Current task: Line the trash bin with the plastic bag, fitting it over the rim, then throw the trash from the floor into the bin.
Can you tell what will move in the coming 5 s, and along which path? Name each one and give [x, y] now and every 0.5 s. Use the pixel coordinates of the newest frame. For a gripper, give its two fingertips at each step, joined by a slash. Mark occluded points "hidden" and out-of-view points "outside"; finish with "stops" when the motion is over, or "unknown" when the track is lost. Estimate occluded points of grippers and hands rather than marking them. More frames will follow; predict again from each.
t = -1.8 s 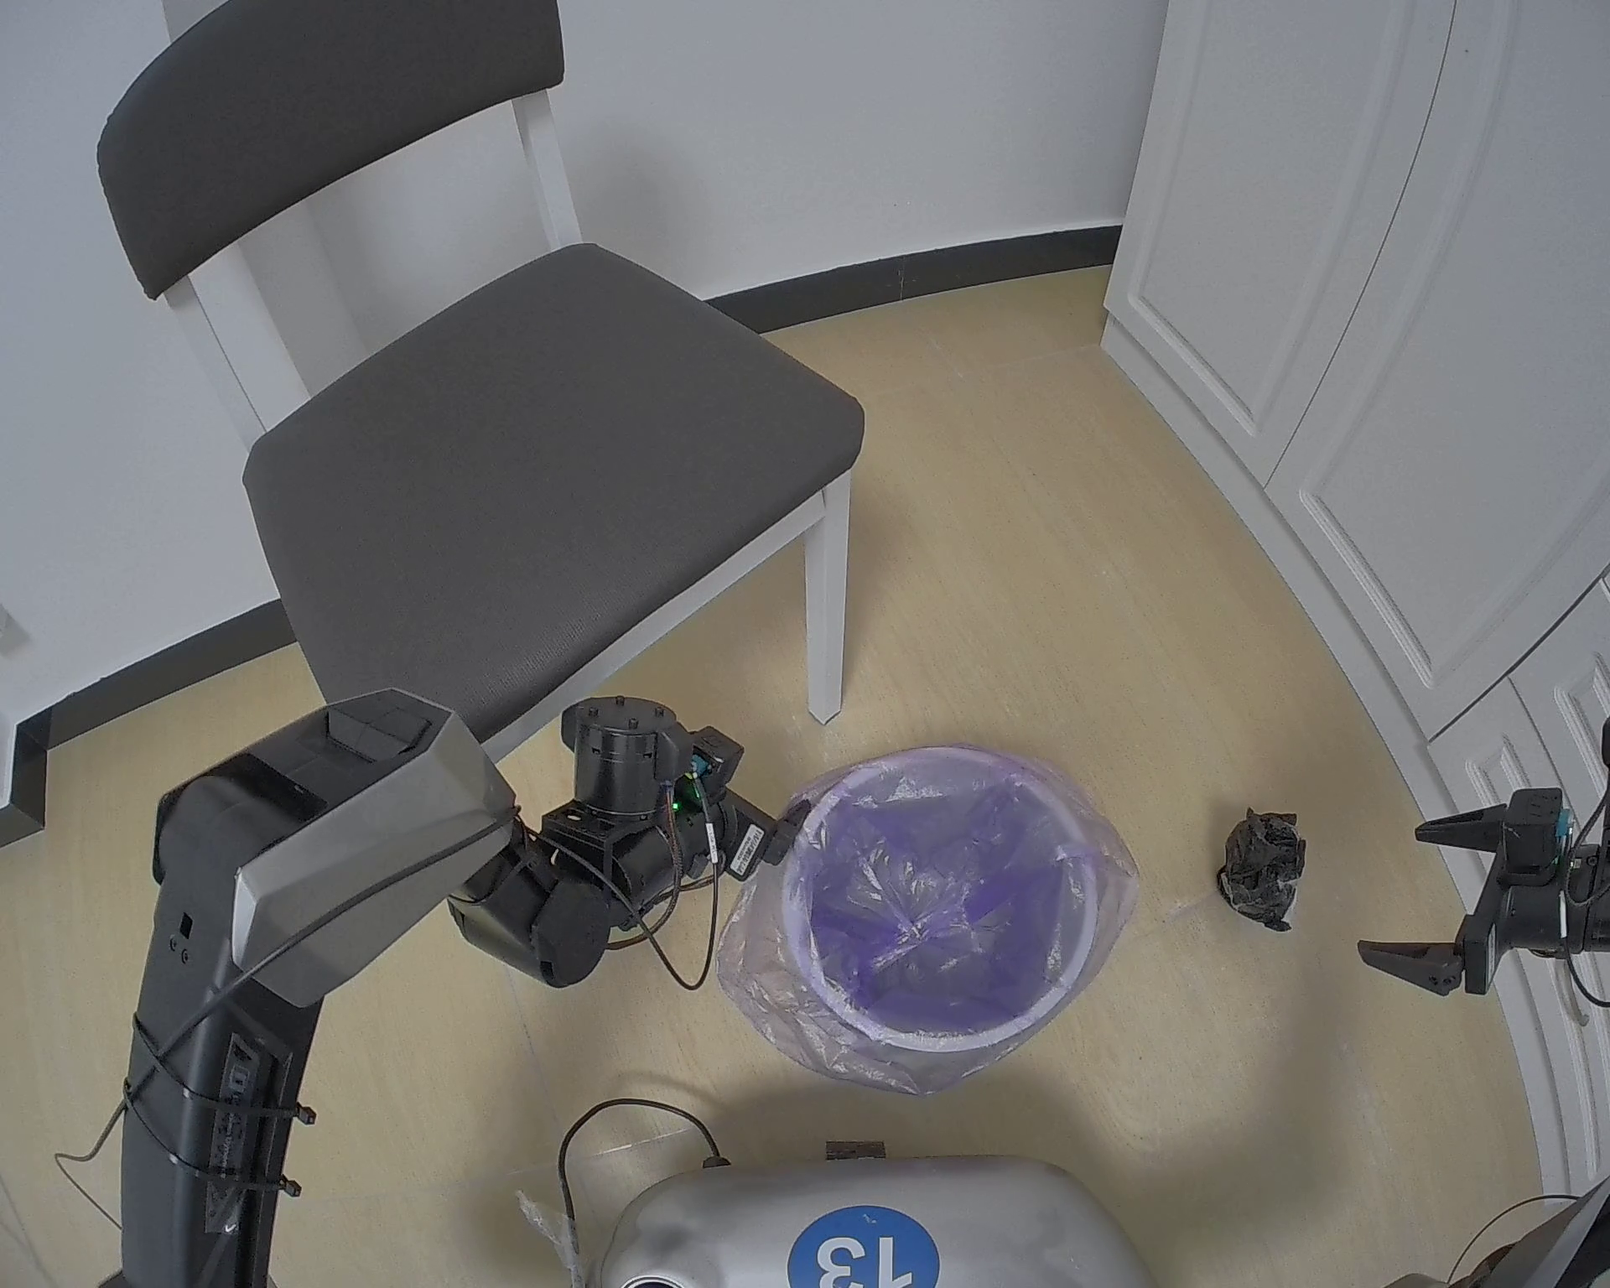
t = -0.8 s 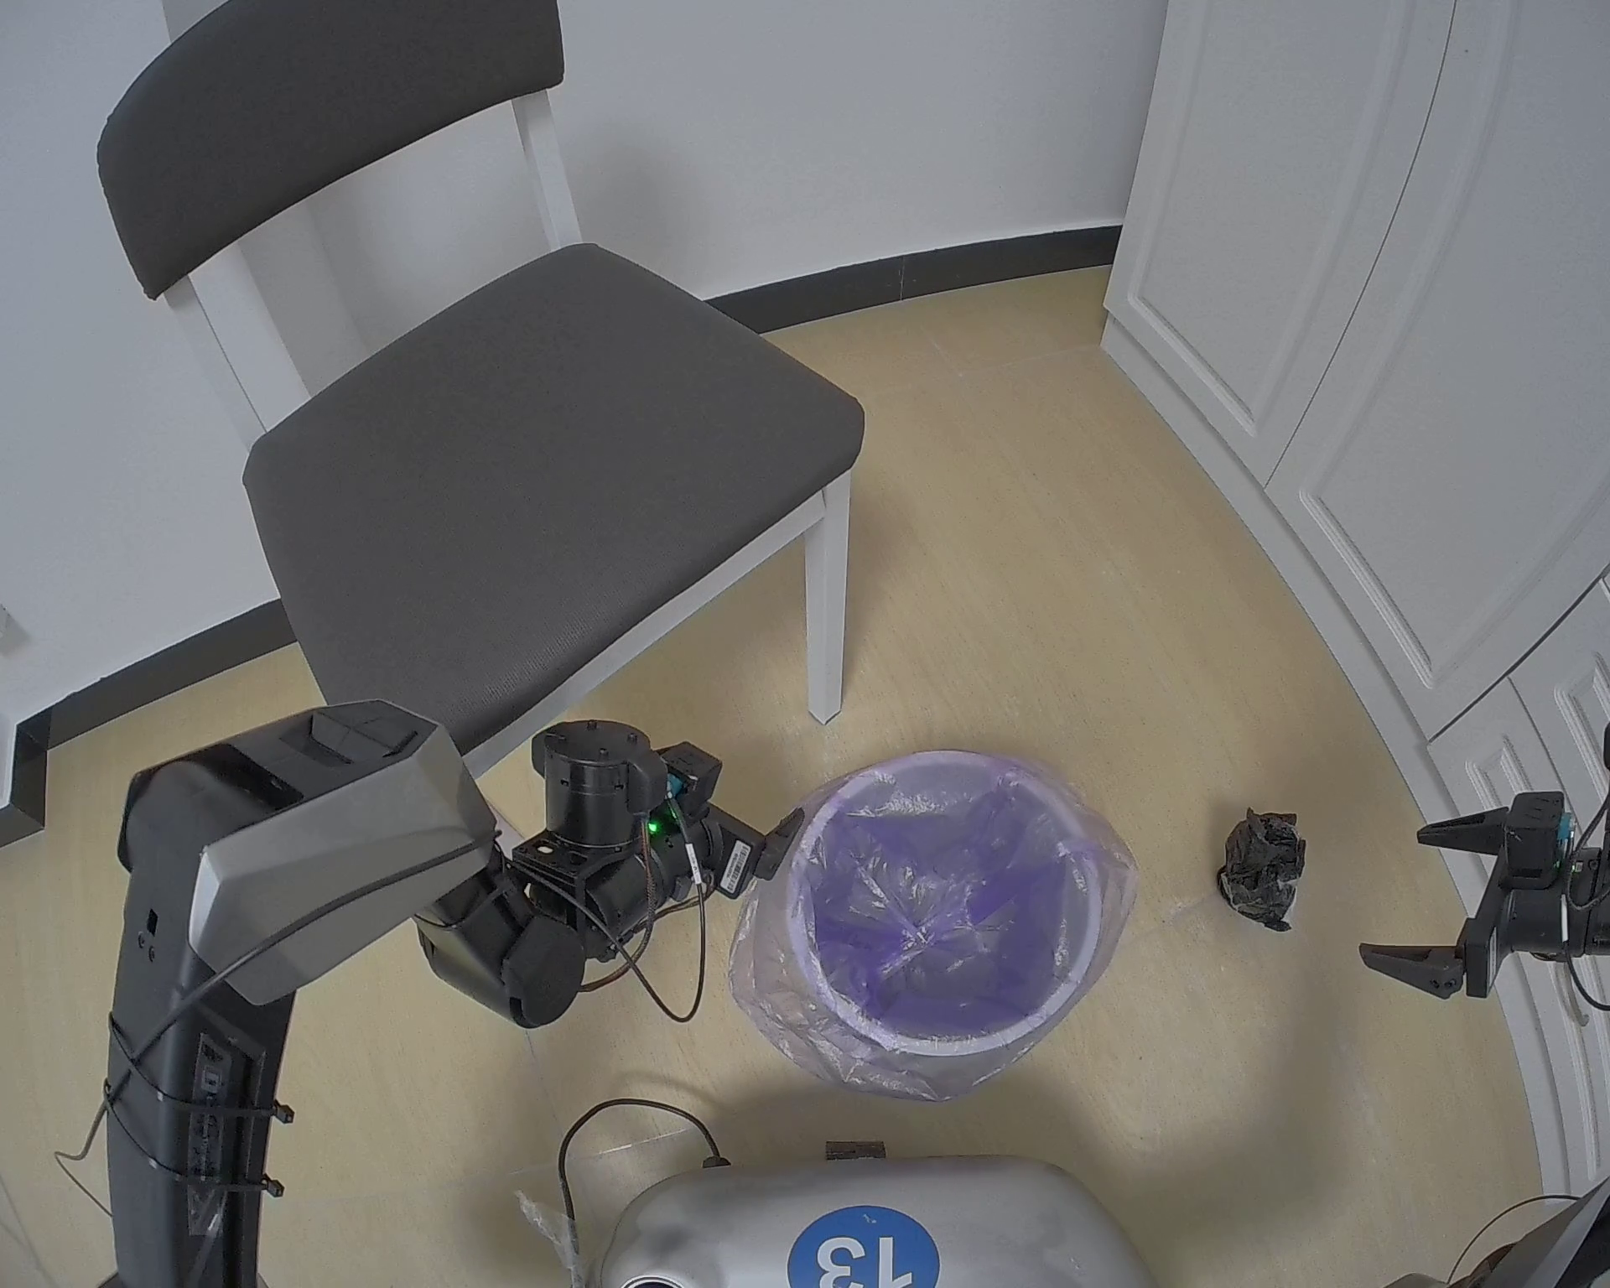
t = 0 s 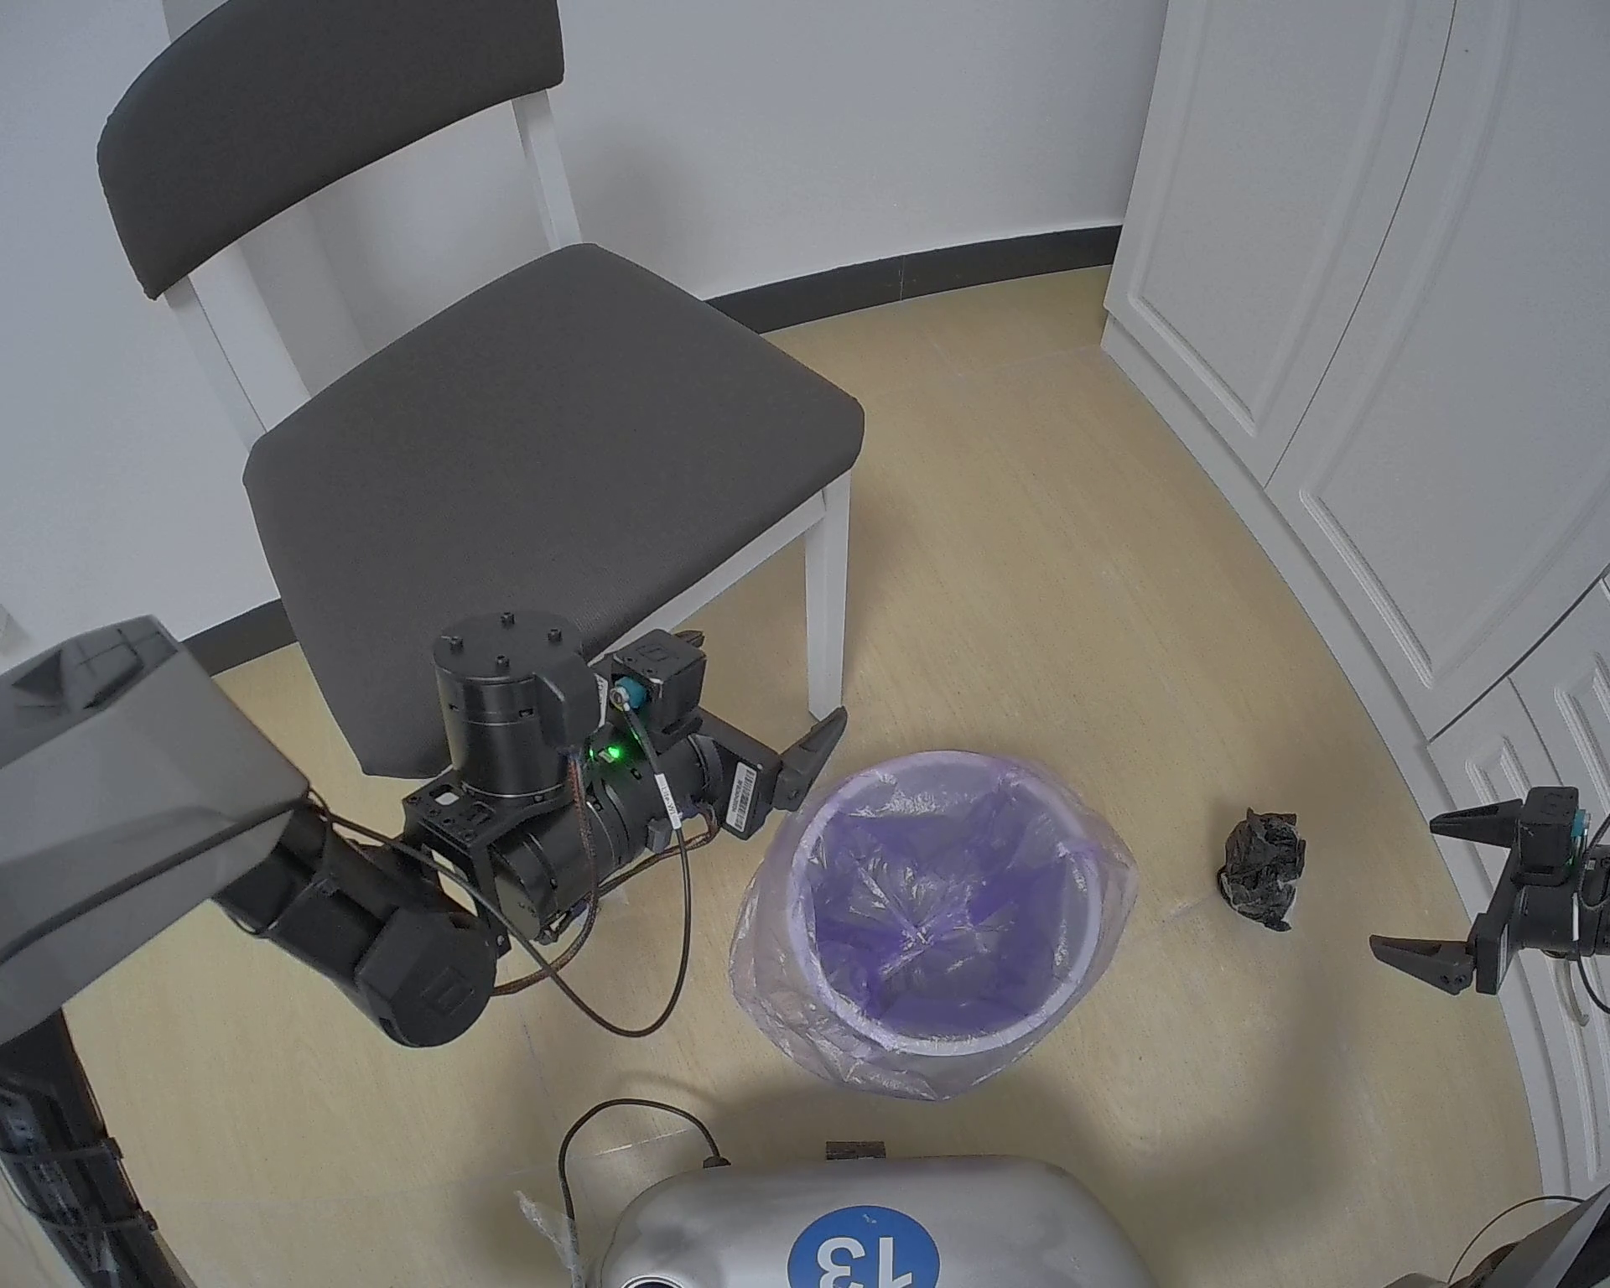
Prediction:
crumpled black plastic trash: [1260, 868] [1260, 868] [1260, 868] [1260, 868] [1260, 868] [1260, 868] [1260, 869] [1260, 871] [1266, 875] [1280, 879] [1298, 850]
robot's left gripper: [708, 644]/[845, 723] [706, 555]/[881, 635] [582, 656]/[770, 744] [501, 711]/[682, 808] [514, 758]/[688, 850] [517, 771]/[688, 856] [508, 787]/[674, 869] [517, 787]/[683, 867] [528, 808]/[692, 890] [523, 813]/[688, 899] [537, 826]/[708, 939]
robot's right gripper: [1381, 941]/[1438, 832] [1385, 924]/[1446, 828] [1371, 890]/[1453, 830] [1303, 926]/[1388, 886] [1261, 931]/[1342, 922] [1229, 853]/[1307, 862] [1228, 842]/[1306, 850] [1233, 865]/[1311, 871] [1272, 868]/[1277, 868] [1277, 873]/[1281, 873] [1300, 857]/[1305, 857]

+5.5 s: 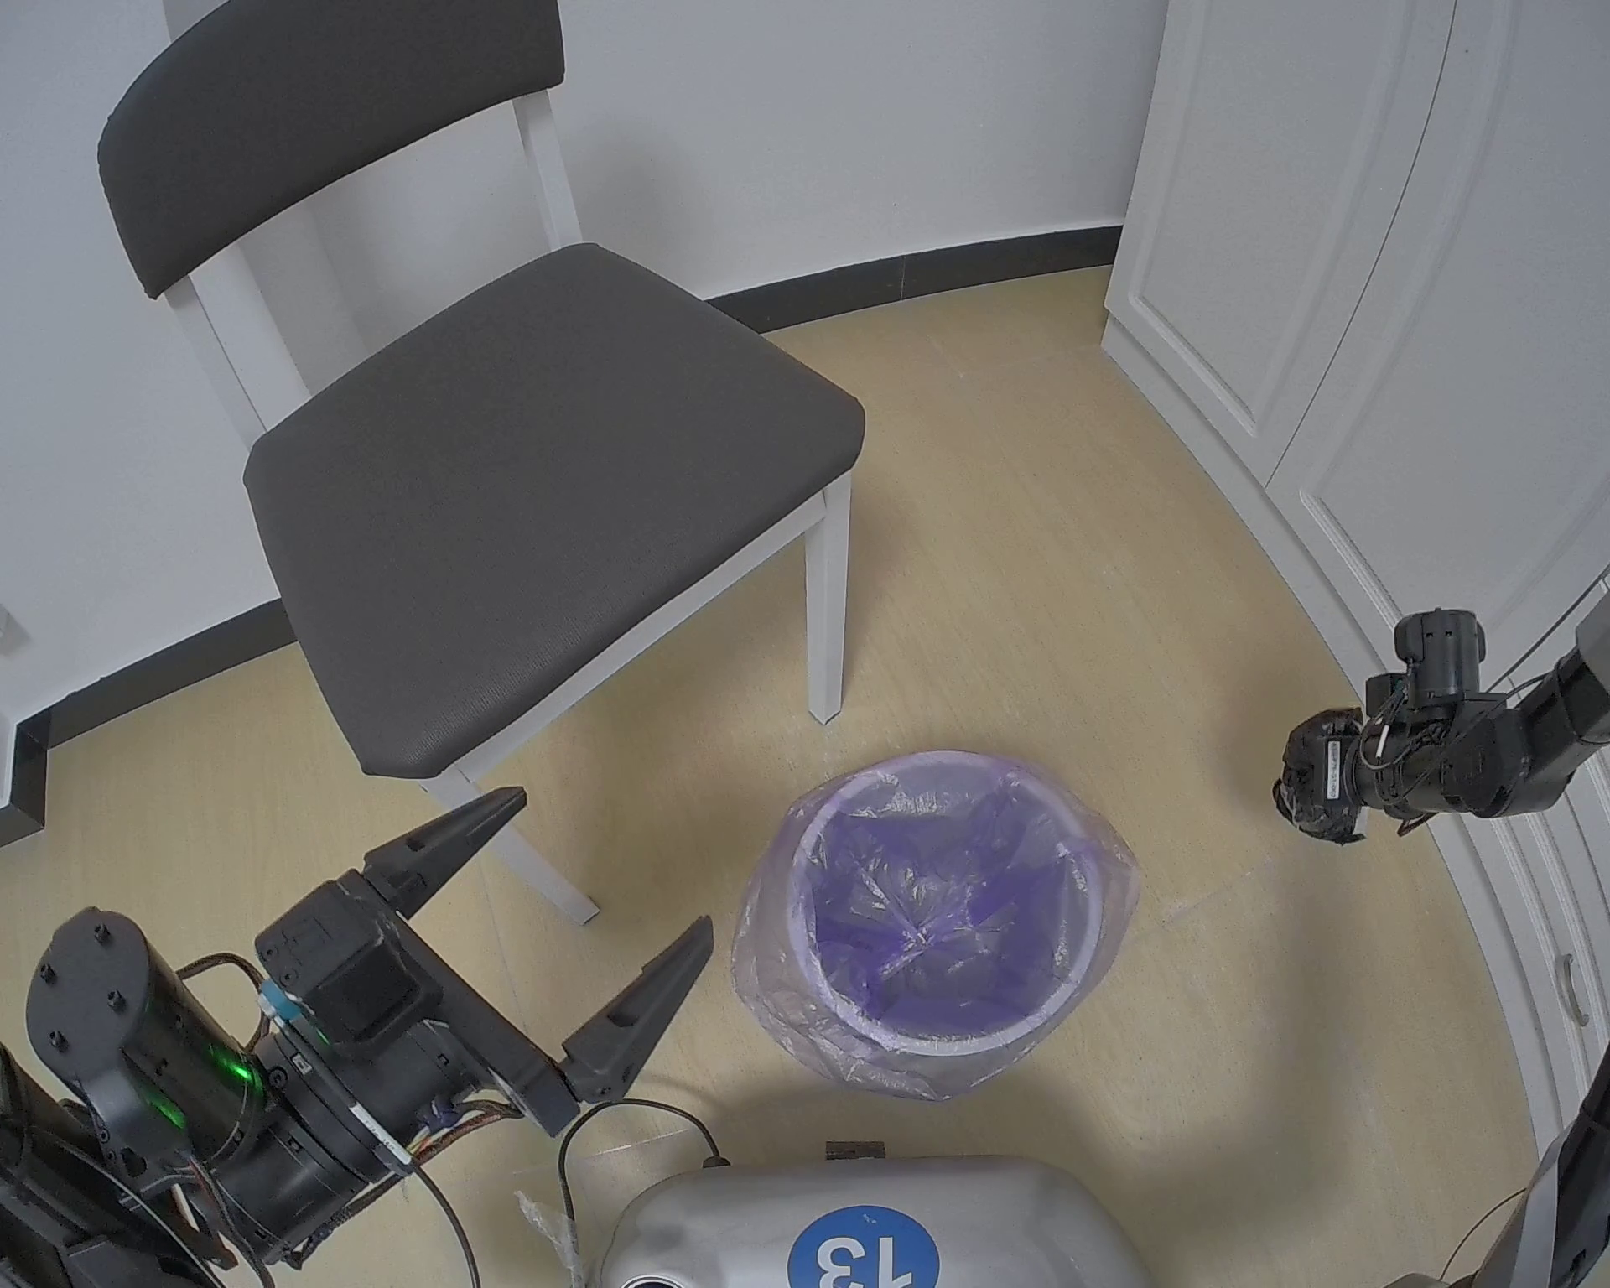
crumpled black plastic trash: [1323, 775] [1284, 722] [1225, 694] [1089, 766] [1005, 864] [964, 907] [936, 930] [939, 936] [946, 926] [946, 933] [943, 963]
robot's left gripper: [527, 802]/[708, 936] [459, 710]/[657, 827] [376, 655]/[585, 778] [316, 637]/[527, 767] [268, 610]/[471, 713] [249, 595]/[445, 684] [268, 612]/[464, 706] [291, 635]/[484, 742] stops
robot's right gripper: [1327, 760]/[1332, 760] [1314, 681]/[1321, 680] [1222, 718]/[1230, 715] [1080, 785]/[1088, 781] [996, 894]/[1004, 892] [928, 898]/[936, 898] [925, 932]/[933, 932] [929, 932]/[937, 932] [934, 920]/[941, 921] [932, 927]/[939, 928] [876, 931]/[990, 938]

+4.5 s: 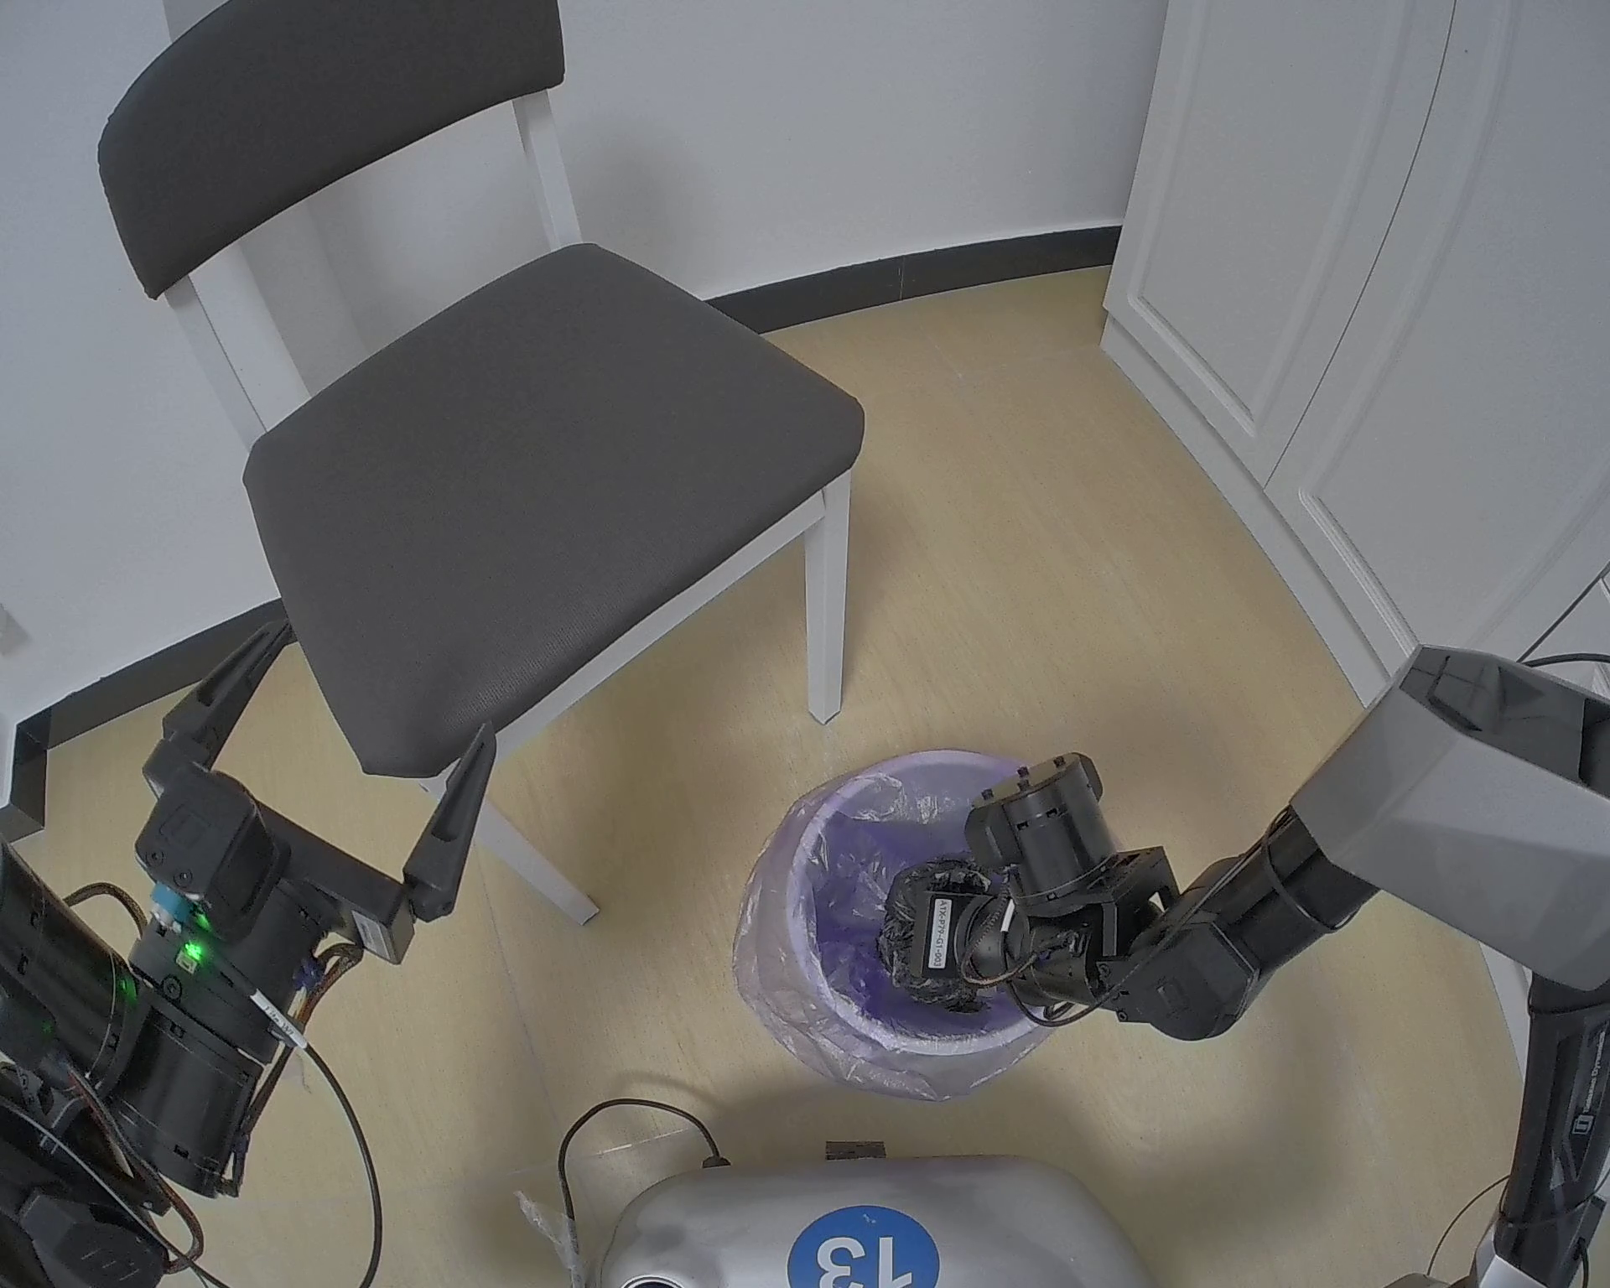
crumpled black plastic trash: [946, 933] [943, 963] [942, 967] [940, 971] [938, 974] [938, 974] [938, 974] [938, 974] [938, 974] [948, 969] [943, 958]
robot's left gripper: [295, 638]/[488, 746] [295, 639]/[488, 747] [294, 638]/[488, 747] [297, 641]/[490, 751] [297, 642]/[491, 752] [292, 638]/[486, 747] [306, 659]/[497, 770] [319, 682]/[506, 795] [322, 692]/[508, 807] [328, 699]/[513, 815] [333, 706]/[517, 821]
robot's right gripper: [932, 927]/[939, 928] [876, 931]/[990, 938] [872, 925]/[997, 932] [938, 935]/[1071, 901] [1090, 860]/[1197, 793] [1139, 895]/[1207, 795] [1157, 934]/[1192, 827] [1121, 962]/[1153, 862] [1091, 943]/[1121, 852] [1092, 875]/[1093, 871] [1041, 858]/[1043, 854]

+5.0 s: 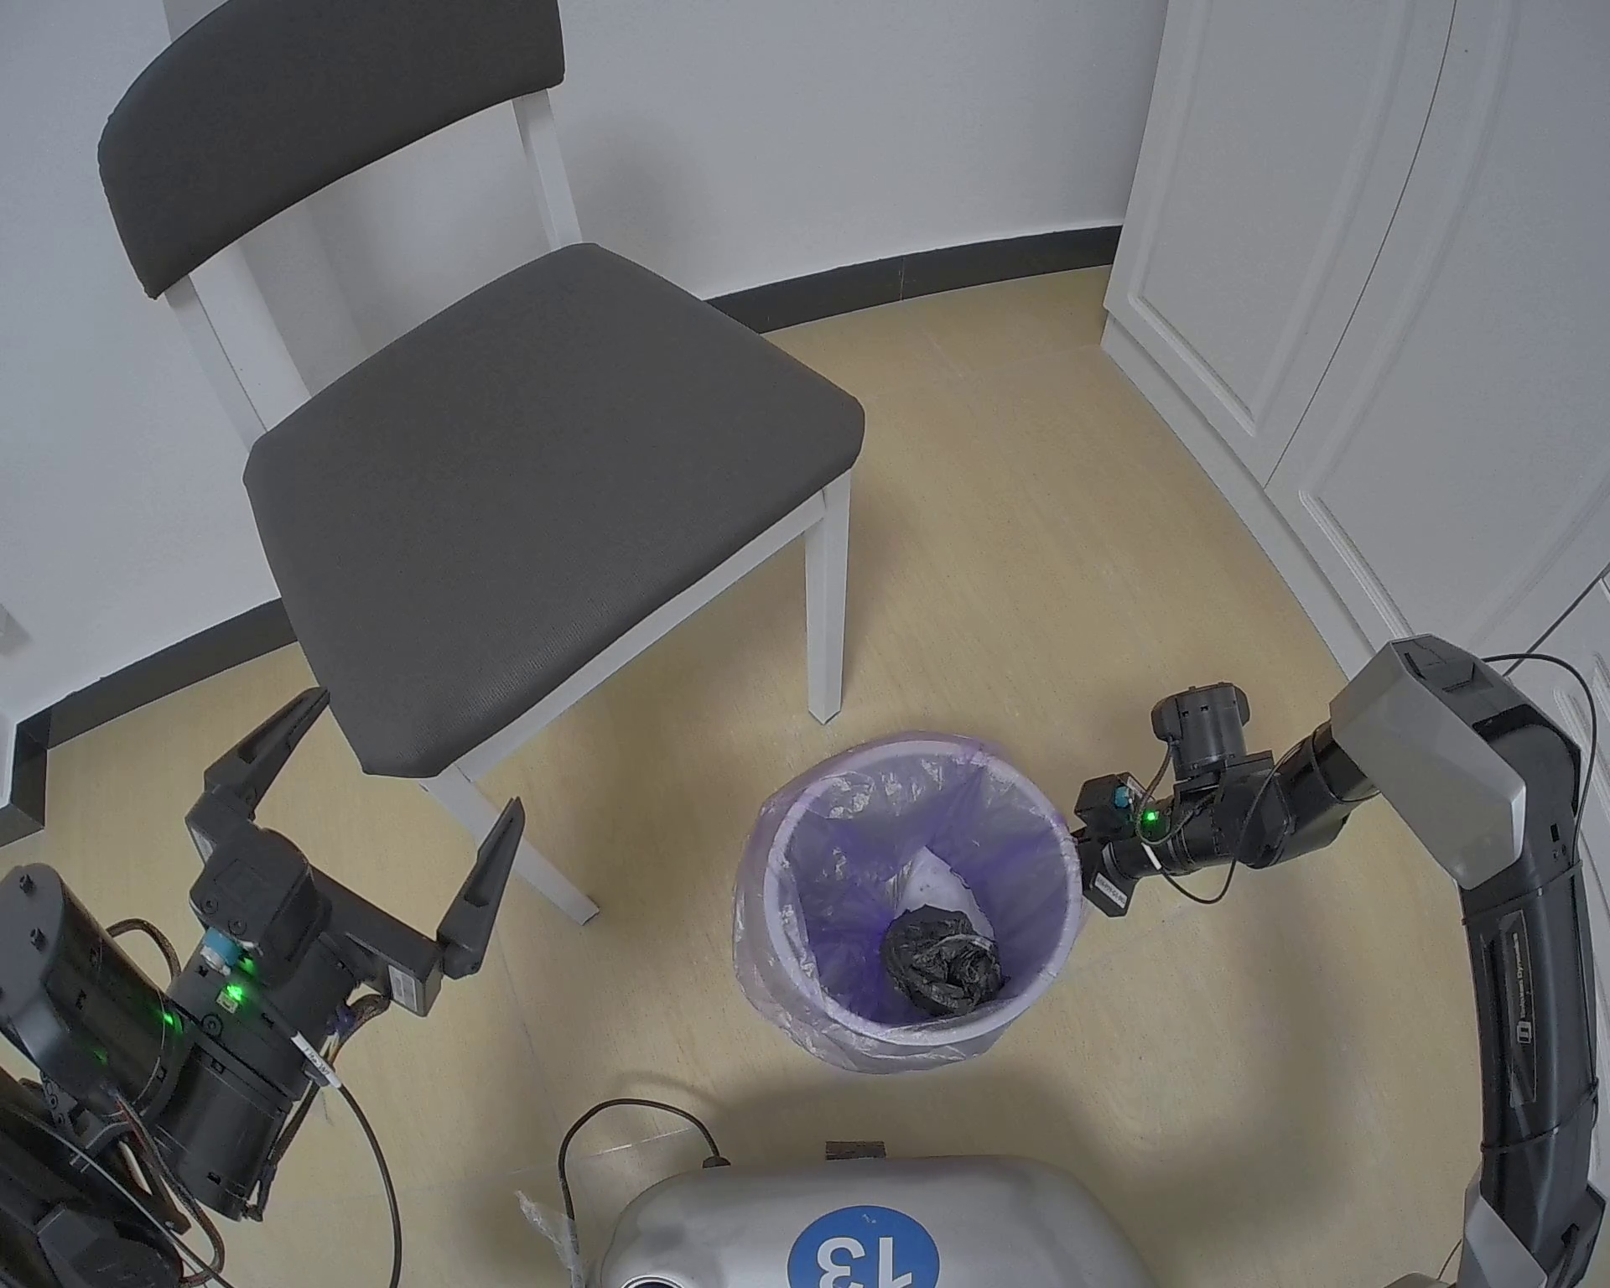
robot's left gripper: [333, 706]/[517, 821] [334, 707]/[517, 823] [328, 695]/[513, 810] [332, 694]/[519, 814] [338, 700]/[523, 820] [383, 726]/[563, 851] [396, 698]/[579, 807] [351, 441]/[525, 476] [235, 327]/[377, 333] [25, 331]/[144, 285] outside
robot's right gripper: [1041, 858]/[1043, 854] [1036, 873]/[1037, 868] [1043, 870]/[1044, 866] [1029, 916]/[1065, 828] [1052, 915]/[1088, 826] [1111, 887]/[1155, 795] [1223, 695]/[1307, 648] [1293, 534]/[1391, 541] [1344, 396]/[1441, 419] [1500, 289]/[1588, 337] outside

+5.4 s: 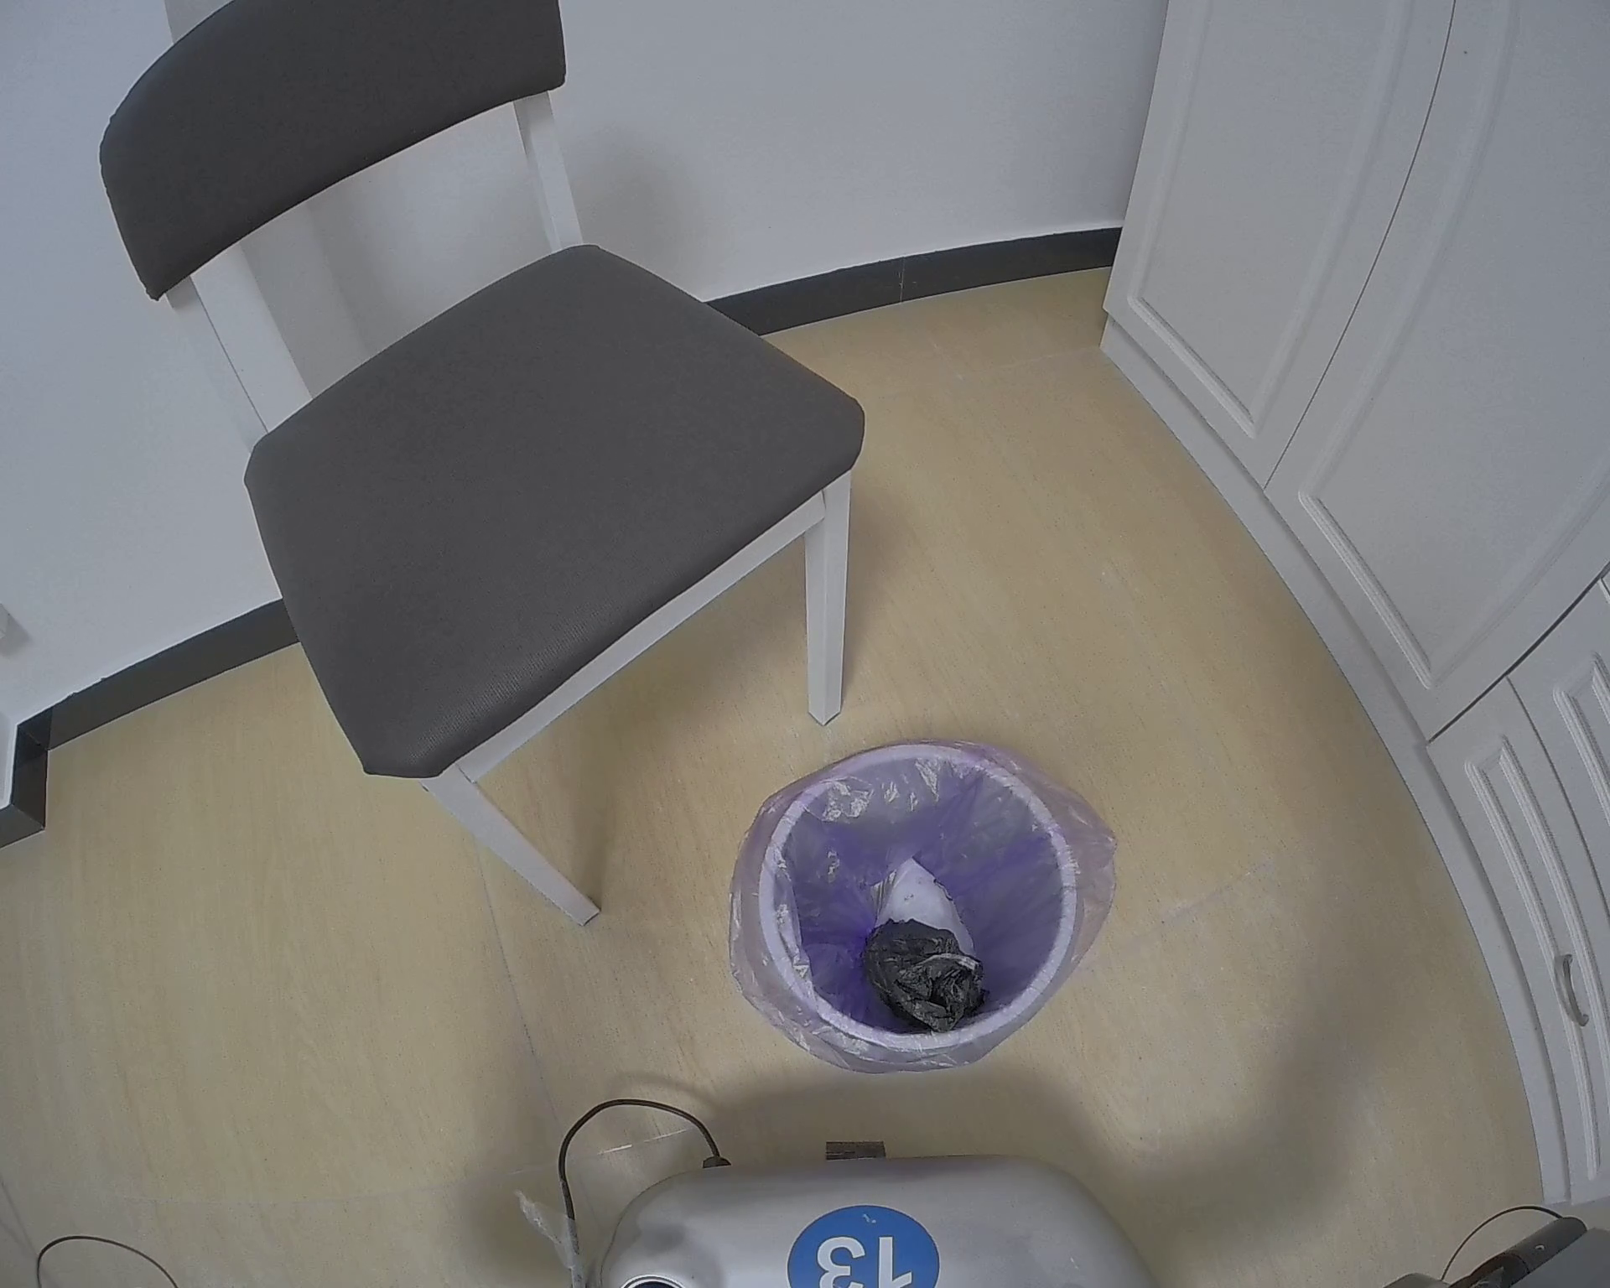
robot's left gripper: outside outside outside outside outside outside outside/[38, 1049] [3, 1029]/[109, 1082] [49, 1056]/[162, 1109] [87, 1077]/[207, 1145] [88, 1077]/[208, 1147]
robot's right gripper: outside outside outside outside outside outside outside [1537, 1066]/outside [1512, 1093]/[1604, 1003] [1495, 1110]/[1586, 1021] [1512, 1089]/[1592, 1026]

